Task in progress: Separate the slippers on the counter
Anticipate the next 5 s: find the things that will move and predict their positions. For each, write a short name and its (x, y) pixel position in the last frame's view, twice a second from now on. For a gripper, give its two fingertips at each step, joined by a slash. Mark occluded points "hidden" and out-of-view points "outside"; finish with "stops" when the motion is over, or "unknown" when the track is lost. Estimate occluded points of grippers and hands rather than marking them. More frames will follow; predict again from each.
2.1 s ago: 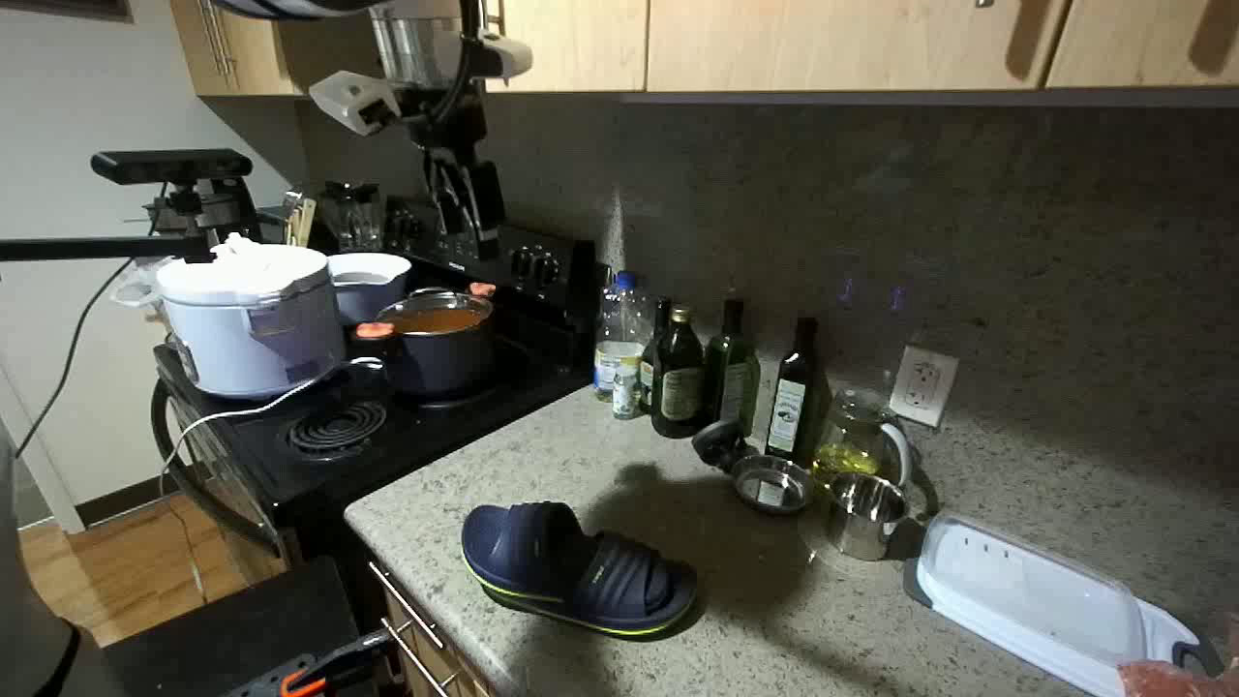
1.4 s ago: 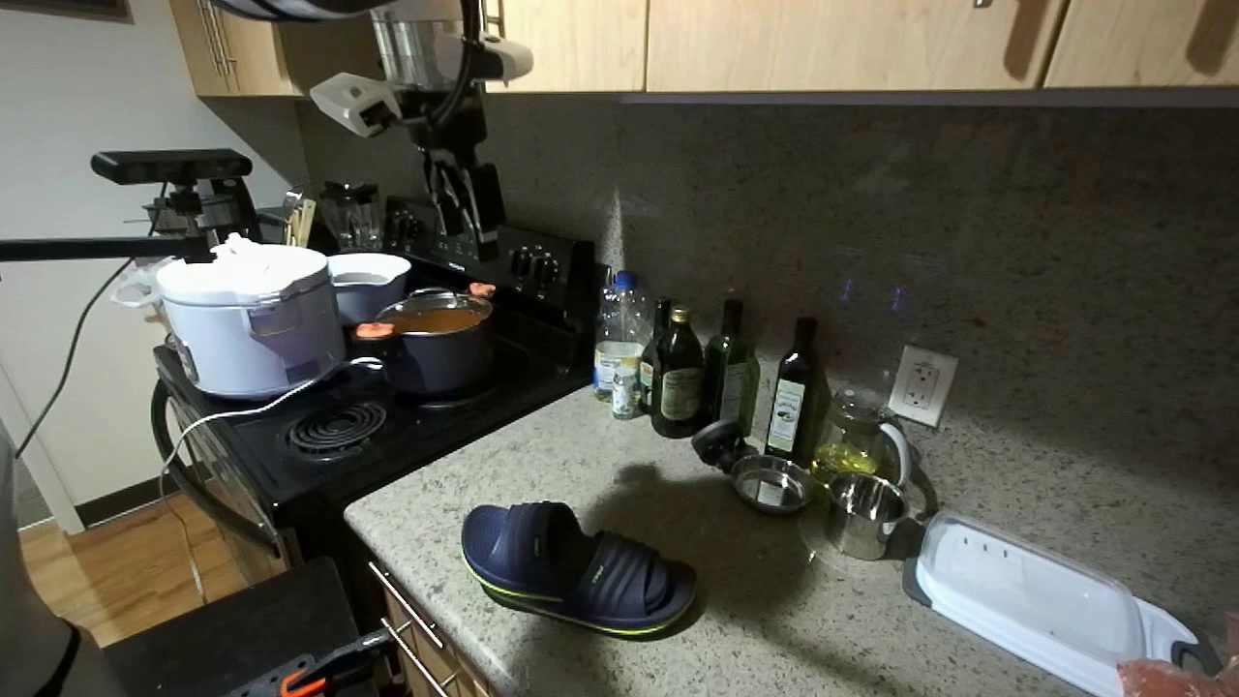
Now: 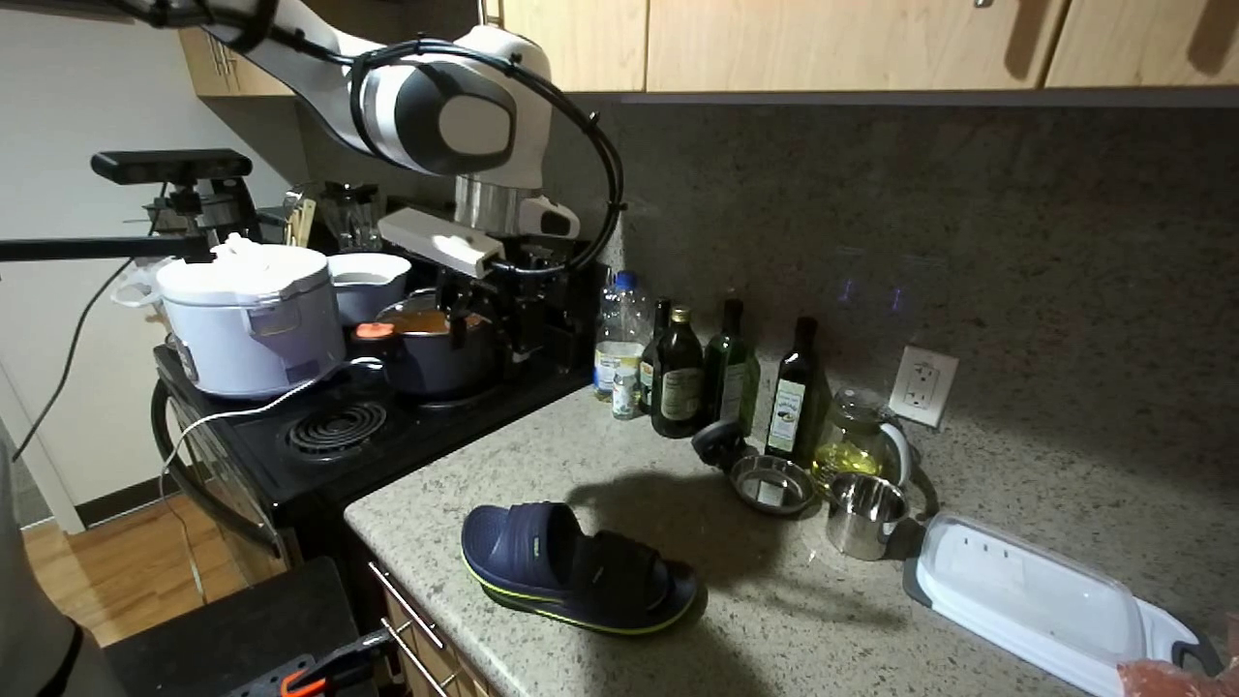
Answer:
navy slipper with green trim: (556, 562) (556, 562) (556, 562) (556, 562) (556, 562) (556, 562) (556, 562) (557, 561) (554, 525) (551, 490) (549, 453)
navy slipper with green trim: (594, 587) (594, 587) (594, 587) (594, 587) (594, 587) (594, 587) (595, 587) (596, 585) (587, 554) (579, 523) (570, 490)
gripper: (512, 374)/(460, 349) (514, 389)/(463, 363) (519, 439)/(471, 412) (544, 482)/(496, 463) (538, 516)/(492, 499) (537, 537)/(490, 522) (546, 542)/(496, 531) (556, 545)/(524, 539) (544, 525)/(542, 524) (538, 478)/(538, 478) (548, 438)/(548, 438)

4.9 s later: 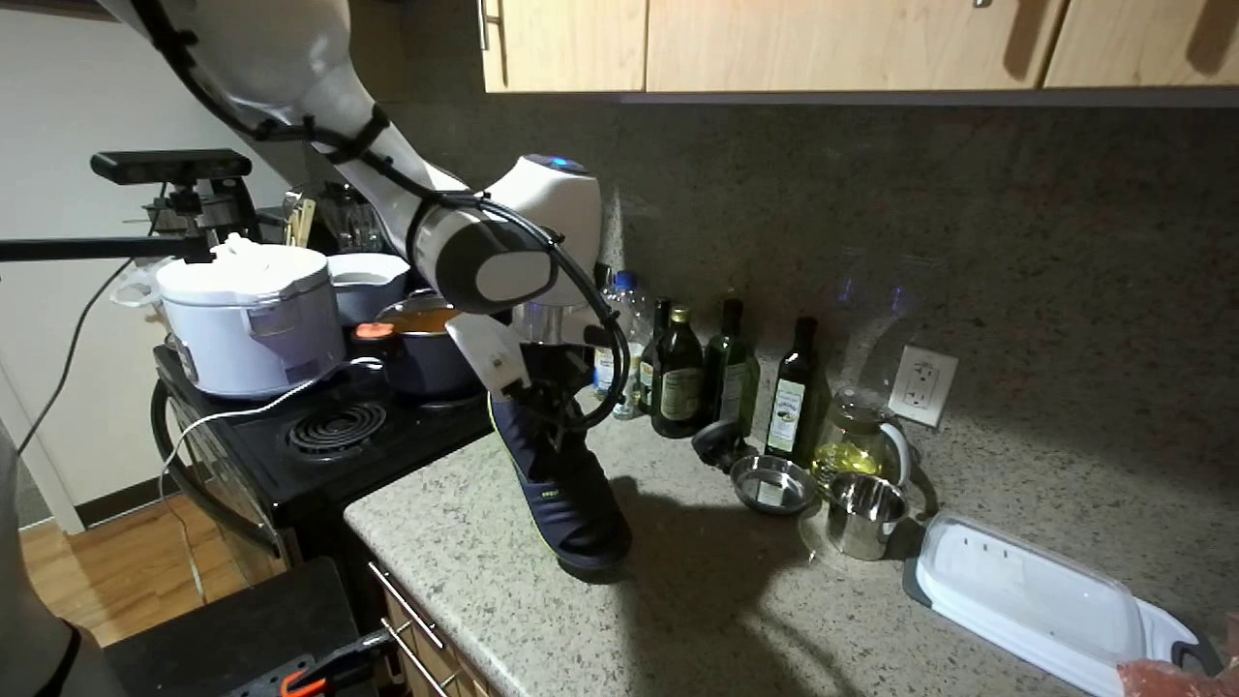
navy slipper with green trim: (548, 459) (553, 419) (539, 376) (531, 400) (524, 467) (521, 475) (525, 467) (509, 442) (503, 428) (539, 460) (575, 491)
navy slipper with green trim: (571, 496) (566, 450) (555, 405) (543, 431) (530, 500) (529, 508) (532, 501) (517, 475) (511, 463) (554, 497) (596, 531)
gripper: (548, 443)/(548, 443) (547, 402)/(547, 402) (535, 362)/(535, 362) (521, 377)/(521, 377) (518, 461)/(518, 461) (521, 458)/(521, 458) (519, 452)/(519, 452) (505, 426)/(505, 426) (503, 418)/(503, 418) (525, 426)/(525, 426) (563, 469)/(563, 469)

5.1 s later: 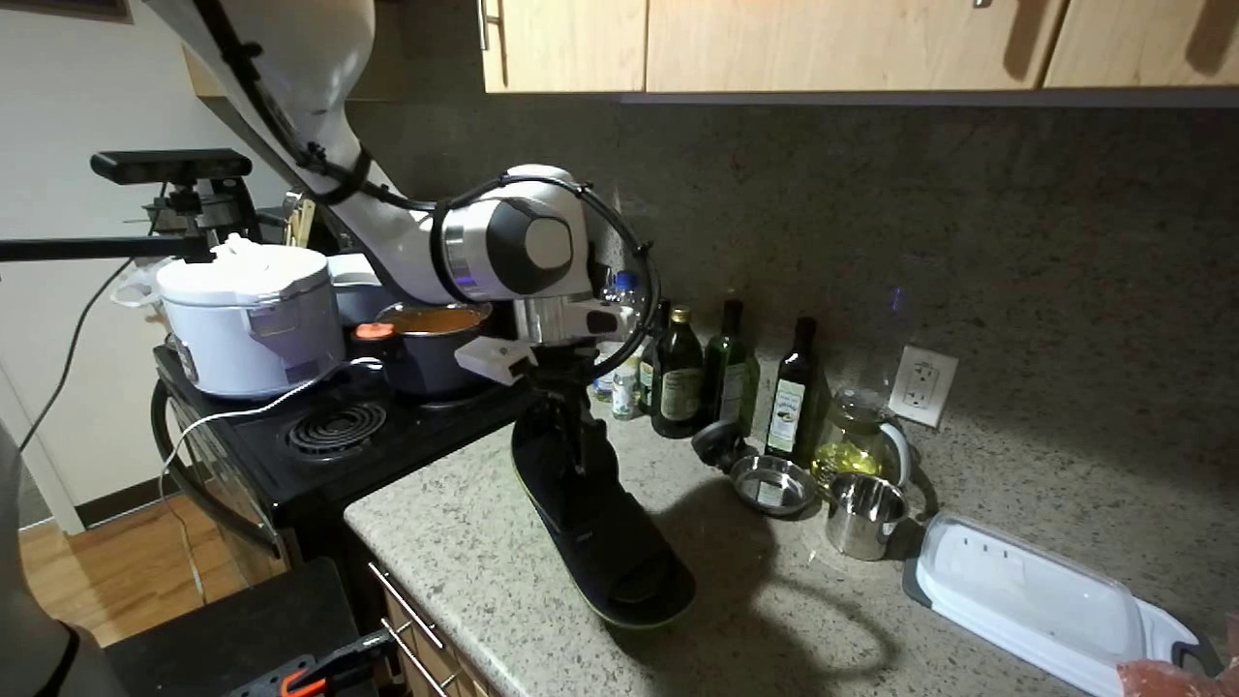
navy slipper with green trim: (585, 500) (603, 565) (594, 618) (588, 611) (578, 586) (563, 553) (539, 524) (514, 503) (501, 494) (495, 488) (478, 468)
navy slipper with green trim: (608, 540) (632, 608) (621, 662) (613, 654) (599, 624) (582, 589) (558, 557) (534, 534) (521, 525) (515, 517) (503, 497)
gripper: (575, 483)/(575, 483) (593, 549)/(593, 549) (579, 594)/(579, 594) (572, 586)/(572, 586) (566, 567)/(566, 567) (552, 538)/(552, 538) (528, 511)/(528, 511) (494, 488)/(494, 488) (490, 484)/(490, 484) (483, 484)/(483, 484) (464, 461)/(464, 461)

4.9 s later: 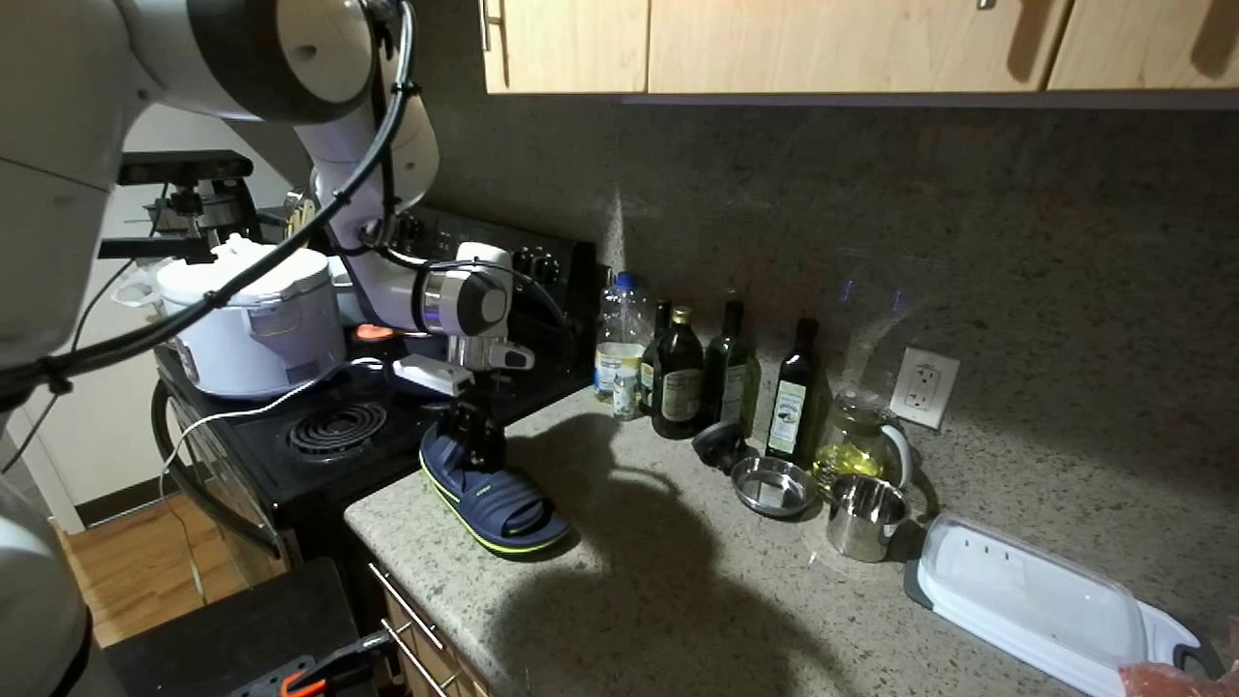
navy slipper with green trim: (480, 474) (474, 451) (467, 427) (452, 408) (443, 387) (439, 369) (463, 389) (501, 429) (519, 513) (526, 531) (527, 527)
navy slipper with green trim: (501, 501) (506, 486) (510, 471) stops
gripper: (466, 471)/(466, 471) (466, 439)/(466, 439) (454, 419)/(454, 419) (444, 406)/(444, 406) (436, 383)/(436, 383) (435, 366)/(435, 366) (457, 371)/(457, 371) (495, 413)/(495, 413) (514, 489)/(514, 489) (524, 516)/(524, 516) (525, 507)/(525, 507)

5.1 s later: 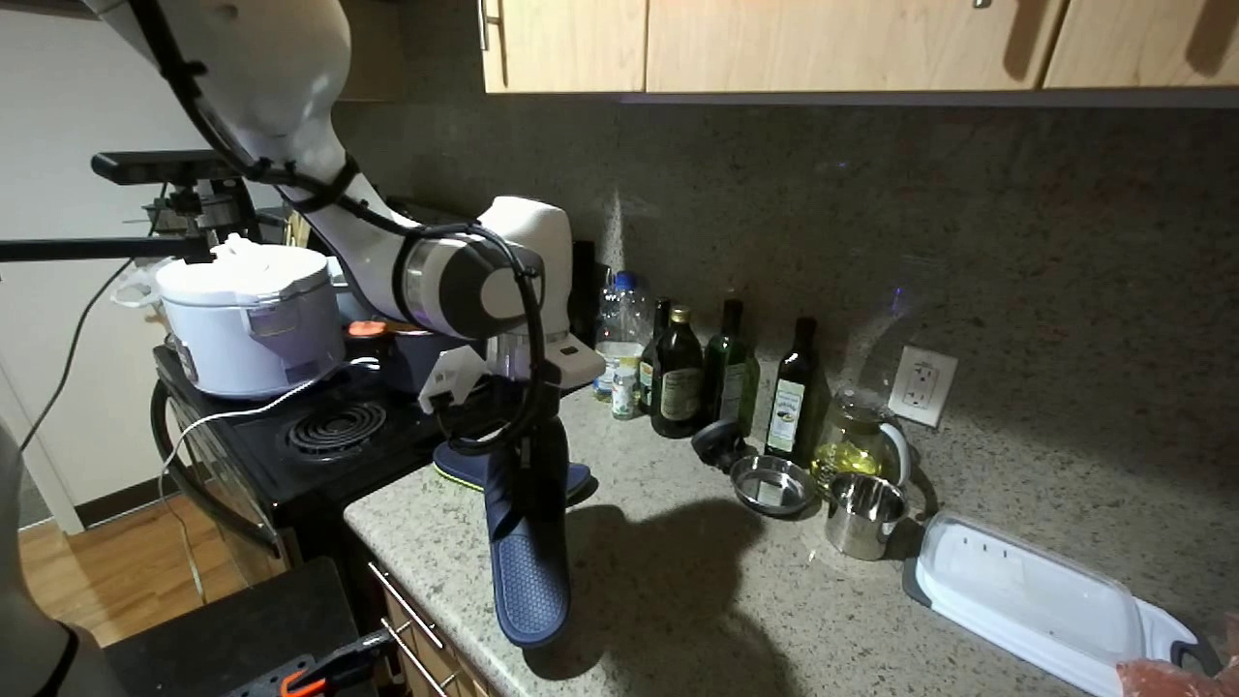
navy slipper with green trim: (527, 527) (554, 513) (587, 517) (610, 533) (612, 538) (601, 533) (603, 536) (611, 551) (616, 562) stops
gripper: (525, 507)/(525, 507) (549, 494)/(549, 494) (587, 501)/(587, 501) (610, 518)/(610, 518) (608, 525)/(618, 513) (587, 504)/(612, 476) (587, 505)/(615, 476) (611, 498)/(639, 465) (602, 476)/(626, 441) (535, 453)/(540, 417) (502, 448)/(486, 413)

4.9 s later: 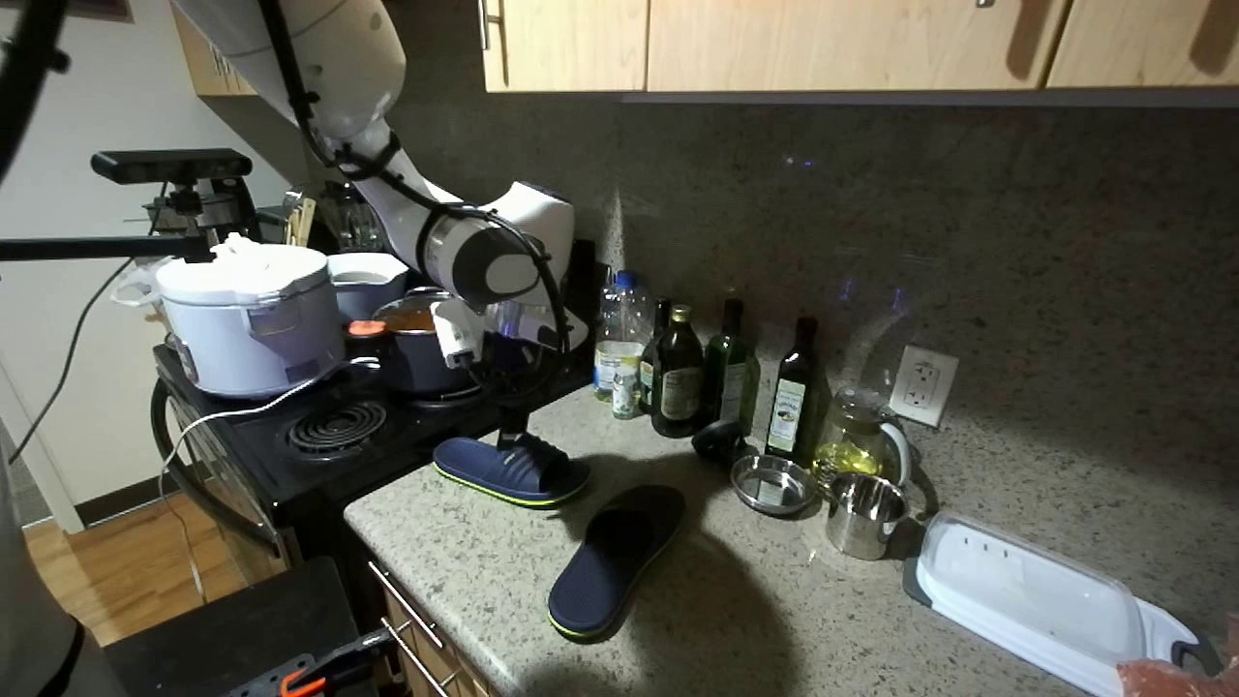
navy slipper with green trim: (511, 470) (511, 470) (511, 470) (511, 470) (514, 470) (516, 470) (517, 470) (513, 470) (508, 467) (500, 444) (503, 430)
gripper: (507, 448)/(493, 412) (485, 456)/(450, 428) (503, 462)/(454, 447) (529, 448)/(485, 434) (565, 446)/(527, 435) (553, 445)/(528, 437) (558, 453)/(521, 443) (548, 471)/(521, 464) (536, 475)/(530, 473) (540, 463)/(536, 462) (559, 437)/(554, 438)

